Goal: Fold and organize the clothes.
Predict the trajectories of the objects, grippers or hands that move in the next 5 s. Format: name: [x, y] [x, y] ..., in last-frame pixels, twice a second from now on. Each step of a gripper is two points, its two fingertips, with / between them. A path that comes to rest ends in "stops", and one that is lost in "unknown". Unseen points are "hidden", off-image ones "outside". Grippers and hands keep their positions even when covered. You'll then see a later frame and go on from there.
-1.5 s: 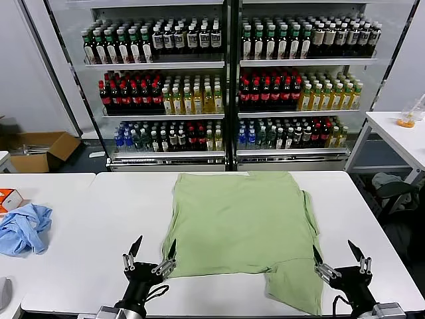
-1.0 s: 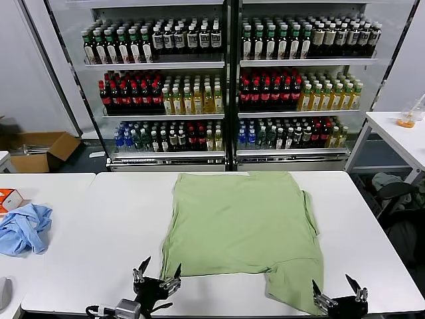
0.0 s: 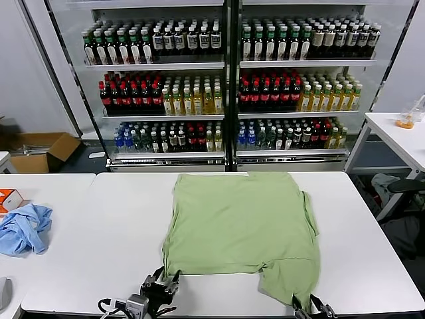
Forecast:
green polo shirt: [244, 229] [243, 225] [242, 222] [242, 218] [241, 213] [241, 209] [240, 207] [240, 207] [240, 207] [242, 219] [243, 230]
robot's left gripper: [166, 267]/[177, 270] [168, 259]/[169, 259] [163, 244]/[164, 245] [168, 237]/[170, 238] [171, 226]/[173, 227] [174, 220]/[176, 220] [164, 216]/[178, 221] [158, 223]/[181, 229] [168, 229]/[179, 231] [173, 235]/[175, 235] [171, 254]/[172, 255]
robot's right gripper: [306, 311]/[297, 312] [308, 294]/[306, 294] [319, 258]/[317, 259] [317, 229]/[315, 229] [313, 209]/[311, 209] [305, 201]/[302, 202] [316, 207]/[298, 211] [321, 227]/[296, 230] [309, 235]/[297, 236] [307, 241]/[305, 242] [317, 263]/[315, 263]

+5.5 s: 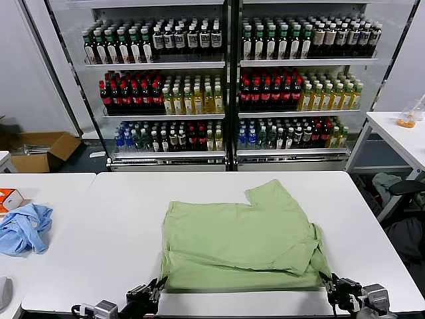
green polo shirt: [245, 244] [245, 245] [245, 245] [245, 245] [245, 245] [245, 245] [245, 243] [246, 242] [246, 244] [247, 250] [247, 257]
robot's left gripper: [161, 274]/[166, 276] [144, 247]/[165, 252] [152, 217]/[175, 220] [160, 201]/[182, 204] [165, 200]/[186, 203] [174, 203]/[185, 204] [179, 202]/[180, 202] [178, 197]/[179, 197] [176, 203]/[177, 203] [174, 220]/[176, 220] [171, 233]/[176, 234]
robot's right gripper: [330, 268]/[320, 271] [332, 229]/[307, 234] [306, 201]/[283, 204] [295, 189]/[273, 191] [290, 189]/[270, 191] [282, 191]/[273, 192] [277, 190]/[276, 190] [281, 183]/[279, 184] [294, 189]/[292, 189] [308, 209]/[306, 209] [312, 228]/[308, 228]

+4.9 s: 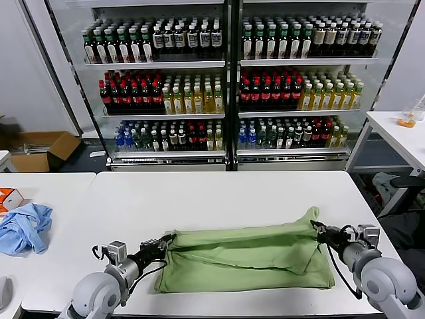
green polo shirt: [248, 257] [247, 258] [246, 259] [247, 259] [225, 258] [179, 254] [188, 253] [205, 251] [208, 253] stops
robot's left gripper: [173, 233]/[176, 234] [162, 235]/[180, 238] [164, 246]/[184, 248] [173, 250]/[178, 250] [154, 246]/[155, 246] [103, 226]/[104, 226] [154, 217]/[155, 216] [206, 217]/[207, 217] [236, 226]/[243, 223] [197, 227]/[215, 223] [162, 240]/[183, 235]
robot's right gripper: [311, 226]/[309, 226] [318, 232]/[302, 234] [321, 233]/[296, 237] [319, 230]/[294, 235] [319, 225]/[294, 229] [320, 222]/[295, 226] [319, 220]/[294, 224] [317, 218]/[292, 222] stops

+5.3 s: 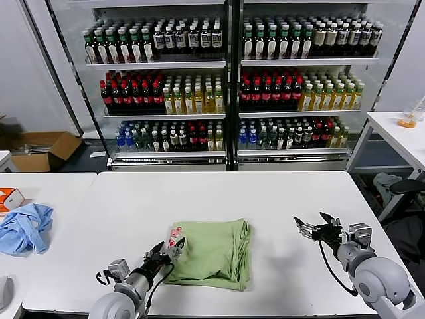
green polo shirt: [208, 254] [214, 255] [214, 253] [190, 247] [127, 230] [143, 226] [183, 228] [205, 231] [210, 233] [210, 233] [216, 229]
robot's left gripper: [166, 243]/[187, 238] [183, 242]/[192, 239] [190, 235]/[191, 234] [167, 227]/[168, 226] [105, 196]/[105, 195] [161, 208]/[162, 207] [217, 212]/[218, 212] [239, 210]/[246, 208] [197, 209]/[216, 207] [143, 218]/[166, 215] [125, 225]/[149, 222]
robot's right gripper: [320, 215]/[295, 219] [321, 215]/[296, 219] [323, 214]/[298, 218] [324, 211]/[299, 215] [325, 208]/[299, 212] [324, 210]/[298, 214] [323, 210]/[297, 215] [320, 208]/[295, 213] [301, 214]/[277, 218] [272, 227]/[250, 230] [248, 220]/[232, 220]

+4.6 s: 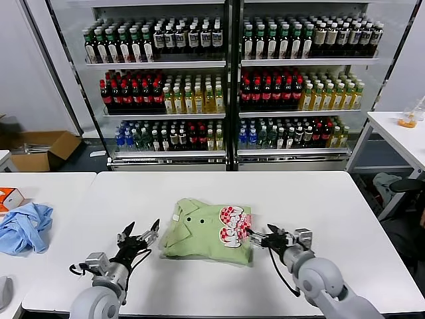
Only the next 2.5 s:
green polo shirt: [210, 233] [218, 228] [226, 222] [234, 217] stops
robot's left gripper: [137, 220]/[161, 217] [124, 225]/[148, 222] [123, 225]/[148, 222] [126, 220]/[150, 219] [128, 218]/[153, 217] [129, 219]/[155, 220]
robot's right gripper: [267, 227]/[245, 230] [245, 218]/[231, 218] [246, 209]/[244, 209] [266, 196]/[261, 197] [289, 192]/[269, 196] [310, 204]/[284, 209]

